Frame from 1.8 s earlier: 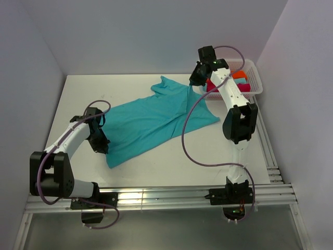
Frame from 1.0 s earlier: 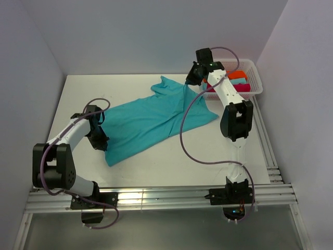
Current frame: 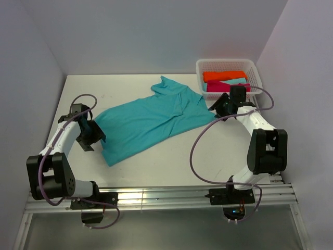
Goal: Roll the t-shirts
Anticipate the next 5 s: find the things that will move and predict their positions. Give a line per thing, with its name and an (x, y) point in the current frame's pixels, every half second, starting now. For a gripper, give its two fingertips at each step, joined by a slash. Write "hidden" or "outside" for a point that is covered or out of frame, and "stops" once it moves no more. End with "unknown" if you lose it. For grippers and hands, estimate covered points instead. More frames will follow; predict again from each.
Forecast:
robot's left gripper: (94, 149)/(104, 142) (99, 156)/(109, 147) (104, 161)/(113, 152) (111, 163)/(118, 155) (116, 166)/(120, 157) (117, 165)/(120, 156) (118, 168)/(121, 160) (118, 164)/(118, 164) (108, 156)/(108, 156) (94, 153)/(94, 153) (83, 128)/(83, 128)
robot's right gripper: (209, 109)/(215, 116) (211, 114)/(216, 121) (215, 116)/(215, 116) (222, 118)/(222, 118) (222, 118)/(222, 118) (222, 118)/(222, 118) (222, 118)/(222, 118) (221, 118)/(221, 118) (218, 121)/(218, 121) (216, 137)/(216, 137) (213, 113)/(213, 113)

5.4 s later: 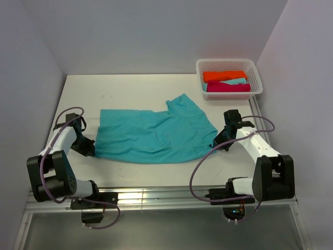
robot's left gripper: (94, 155)/(94, 155) (93, 158)/(93, 158) (89, 166)/(97, 156) (80, 142)/(89, 131) (86, 119)/(95, 111) (89, 139)/(98, 129) (89, 115)/(98, 104) (101, 111)/(110, 104) (103, 109)/(103, 109) stops
robot's right gripper: (214, 148)/(214, 148) (216, 154)/(216, 154) (215, 157)/(224, 167) (211, 128)/(219, 134) (199, 111)/(207, 114) (207, 142)/(215, 149) (195, 105)/(204, 109) (185, 91)/(193, 93) (184, 91)/(192, 92) (182, 96)/(190, 97) (185, 97)/(190, 97)

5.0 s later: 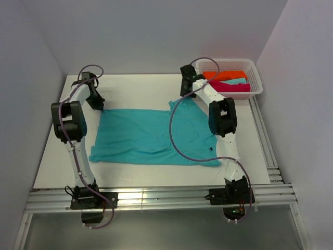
teal t-shirt: (159, 135) (158, 135) (158, 134) (158, 134) (158, 134) (158, 134) (157, 135) (156, 138) (156, 142) (156, 144) (156, 145)
robot's left gripper: (102, 110)/(102, 110) (102, 110)/(102, 110) (101, 110)/(101, 110) (98, 109)/(98, 109) (97, 113)/(97, 113) (97, 114)/(97, 114) (95, 113)/(95, 113) (94, 117)/(94, 117) (94, 125)/(94, 125) (94, 130)/(94, 130) (94, 134)/(94, 134)
robot's right gripper: (184, 97)/(191, 97) (186, 97)/(186, 97) (186, 94)/(186, 94) (188, 90)/(188, 90) (191, 92)/(191, 92) (194, 94)/(194, 94) (198, 98)/(198, 98) (201, 104)/(201, 104) (203, 115)/(203, 115) (203, 123)/(203, 123) (203, 134)/(203, 134)

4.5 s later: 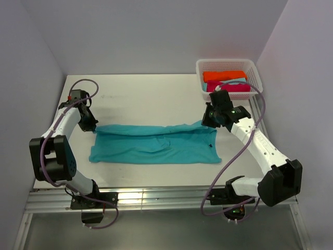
robot's left gripper: (94, 130)/(94, 130) (94, 134)/(94, 134) (94, 141)/(96, 140) (95, 131)/(99, 129) (123, 123)/(126, 122) (143, 127)/(145, 126) (150, 129)/(152, 128) (161, 133)/(163, 132) (168, 132)/(171, 131) (175, 125)/(178, 124) (183, 138)/(184, 138)
robot's right gripper: (203, 123)/(203, 123) (203, 134)/(203, 134) (200, 146)/(205, 147) (188, 136)/(195, 138) (182, 133)/(190, 134) (182, 133)/(185, 133) (181, 133)/(181, 133) (177, 145)/(177, 145) (173, 144)/(179, 144) (181, 142)/(181, 142) (182, 147)/(182, 147)

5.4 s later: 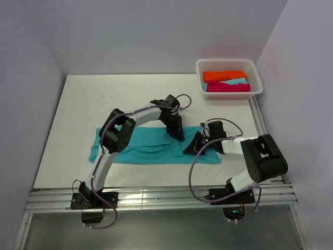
teal t-shirt: (156, 145) (156, 145) (156, 145) (156, 145) (154, 145) (154, 145) (150, 143) (145, 135) (137, 130) stops
robot's left gripper: (182, 141)/(184, 140) (182, 141)/(184, 140) (182, 141)/(184, 140) (182, 141)/(184, 140) (169, 125)/(173, 124) (120, 128)/(124, 126) (114, 133)/(118, 131) (116, 141)/(119, 139) (126, 164)/(129, 160) (116, 148)/(121, 140) (115, 108)/(120, 102)
robot's right gripper: (183, 152)/(183, 152) (191, 137)/(195, 139) (189, 150)/(190, 150) (191, 157)/(194, 158) (197, 155)/(207, 165) (195, 157)/(200, 167) (196, 155)/(197, 156) (177, 121)/(177, 121) (159, 103)/(159, 103) (155, 90)/(162, 97) (158, 96)/(163, 100)

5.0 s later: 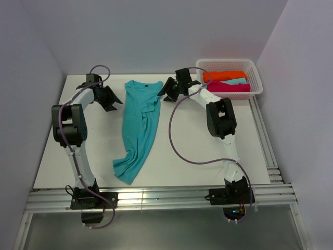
teal t-shirt: (139, 129) (138, 127) (136, 123) stops
robot's left gripper: (117, 109)/(122, 103) (129, 104)/(132, 101) (129, 95)/(130, 94) (119, 94)/(123, 91) (129, 91)/(133, 88) (129, 91)/(133, 88) (129, 93)/(133, 90) (129, 95)/(133, 92) (129, 96)/(132, 93) (128, 96)/(131, 93) (124, 99)/(128, 96)
robot's right gripper: (157, 96)/(163, 100) (155, 100)/(158, 102) (155, 92)/(159, 96) (156, 91)/(160, 95) (150, 93)/(153, 97) (151, 97)/(154, 101) (151, 100)/(153, 104) (151, 100)/(152, 102) (153, 104)/(153, 104) (152, 106)/(152, 106) (149, 105)/(154, 111)

